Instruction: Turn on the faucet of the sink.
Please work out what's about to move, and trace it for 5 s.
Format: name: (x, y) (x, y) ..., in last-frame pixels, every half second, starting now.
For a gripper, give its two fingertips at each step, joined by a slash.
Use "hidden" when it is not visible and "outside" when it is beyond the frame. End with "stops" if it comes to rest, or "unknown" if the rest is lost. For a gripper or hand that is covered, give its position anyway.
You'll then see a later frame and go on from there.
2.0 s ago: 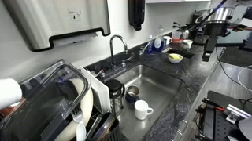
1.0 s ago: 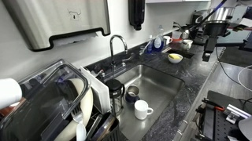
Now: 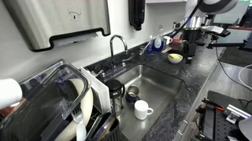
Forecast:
gripper: (185, 60)/(188, 64) (171, 53)/(175, 59) (169, 52)/(174, 58) (158, 45)/(164, 52) (150, 44)/(158, 52) (150, 44)/(157, 52) (149, 44)/(157, 52) (146, 43)/(154, 51) (141, 43)/(149, 51) (138, 45)/(145, 53) (138, 46)/(145, 54)

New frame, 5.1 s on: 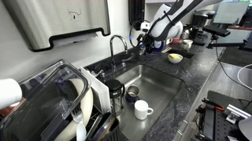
gripper: (138, 47)/(145, 55) (135, 48)/(141, 56) (133, 51)/(138, 59) (132, 54)/(135, 60) (132, 55)/(134, 58) (132, 55)/(134, 58) (133, 56)/(134, 58) (133, 57)/(135, 60) (134, 58)/(135, 60) (135, 55)/(138, 60) (136, 53)/(142, 60)

